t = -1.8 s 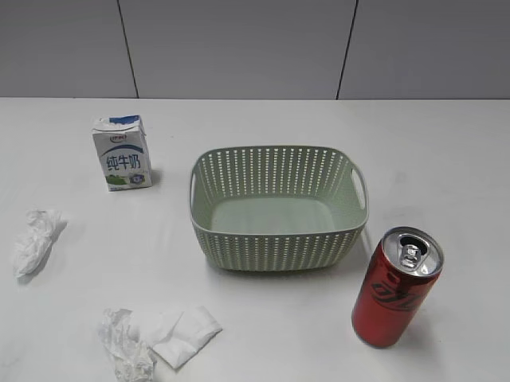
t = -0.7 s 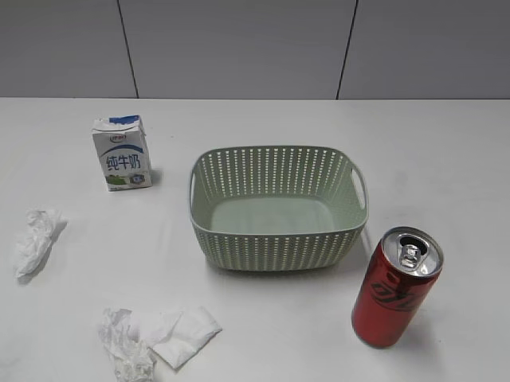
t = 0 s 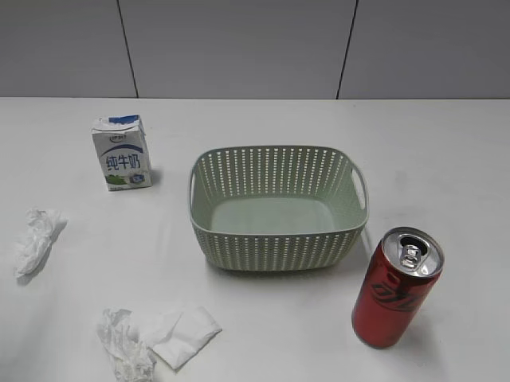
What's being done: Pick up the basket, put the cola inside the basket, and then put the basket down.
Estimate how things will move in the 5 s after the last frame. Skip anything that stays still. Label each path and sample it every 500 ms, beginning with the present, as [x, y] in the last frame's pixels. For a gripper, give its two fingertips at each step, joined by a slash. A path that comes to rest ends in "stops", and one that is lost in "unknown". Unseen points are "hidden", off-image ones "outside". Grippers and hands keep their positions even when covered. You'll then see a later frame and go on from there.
green perforated basket: [279, 208] [279, 208] [279, 208] [279, 208] [276, 208] [238, 195] [219, 203] [218, 209] [219, 212] [220, 214] [223, 214]
robot's left gripper: outside [50, 101]/[95, 102] [169, 161]/[209, 166] [181, 209]/[211, 212] [199, 202]/[199, 202] [149, 180]/[149, 180] [139, 202]/[139, 202] [144, 201]/[144, 201] [144, 206]/[144, 206] [145, 207]/[145, 207] [150, 209]/[150, 209]
robot's right gripper: outside outside outside outside outside outside outside [467, 237]/[496, 224] [445, 263]/[472, 241] [462, 135]/[493, 113] outside

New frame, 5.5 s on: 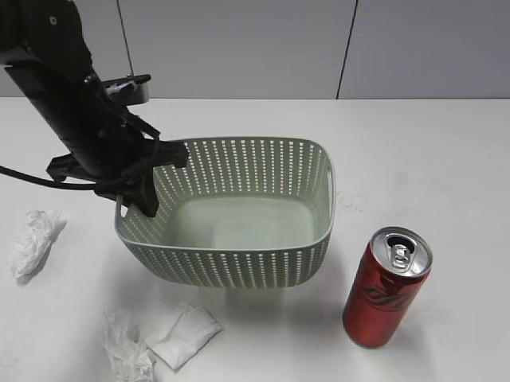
green perforated basket: [227, 213] [228, 214] [217, 217] [189, 197] [186, 194] [186, 200] [187, 208] [187, 209] [189, 211] [226, 199] [248, 196]
red cola can: [387, 287] [387, 287] [387, 287] [387, 287] [387, 287] [387, 288] [386, 288] [395, 283] [418, 223] [392, 126] [323, 159]
robot's left gripper: [153, 212]/[153, 212] [152, 216]/[152, 216] [140, 209]/[140, 209] [118, 196]/[118, 196] [115, 192]/[115, 192] [117, 199]/[117, 199] [118, 207]/[118, 207] [118, 207]/[118, 207] [121, 208]/[121, 208] [179, 188]/[179, 188] [189, 178]/[189, 178]
robot's right gripper: outside outside outside outside [428, 264]/[471, 233] [377, 263]/[431, 247] [371, 266]/[424, 250] [385, 291]/[430, 276] [420, 189]/[457, 162] [358, 50]/[390, 21] [280, 165]/[301, 136]

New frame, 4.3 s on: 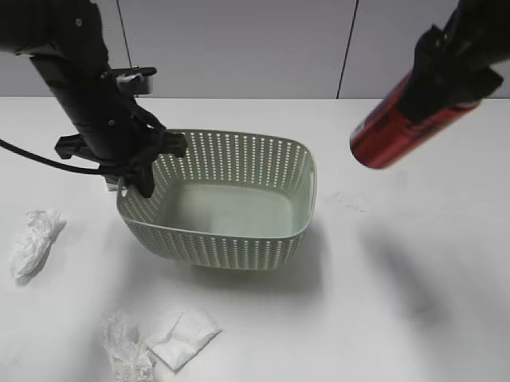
green perforated basket: [218, 200] [240, 197] [259, 195] [257, 196] [256, 199] [256, 199] [260, 190] [264, 186] stops
red cola can: [417, 114] [348, 147] [290, 177] [294, 189] [311, 208] [314, 195] [317, 178] stops
robot's left gripper: [158, 191]/[158, 191] [188, 180]/[188, 180] [190, 176]/[190, 176] [187, 177]/[187, 177] [190, 181]/[190, 181] [180, 189]/[180, 189] [185, 187]/[185, 187] [191, 191]/[192, 190] [172, 189]/[219, 184] [103, 139]/[157, 136] outside/[39, 94]
robot's right gripper: [409, 74]/[442, 41] [287, 133]/[312, 104] [281, 173]/[302, 144] [279, 176]/[304, 141] [276, 109]/[311, 78] [431, 52]/[478, 40] outside outside stops

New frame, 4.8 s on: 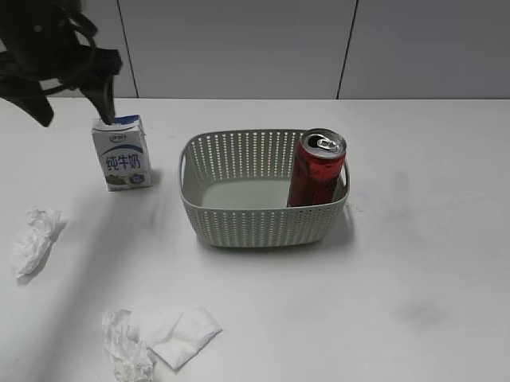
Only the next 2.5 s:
robot's left gripper: [20, 109]/[76, 110] outside/[4, 116] outside outside stops

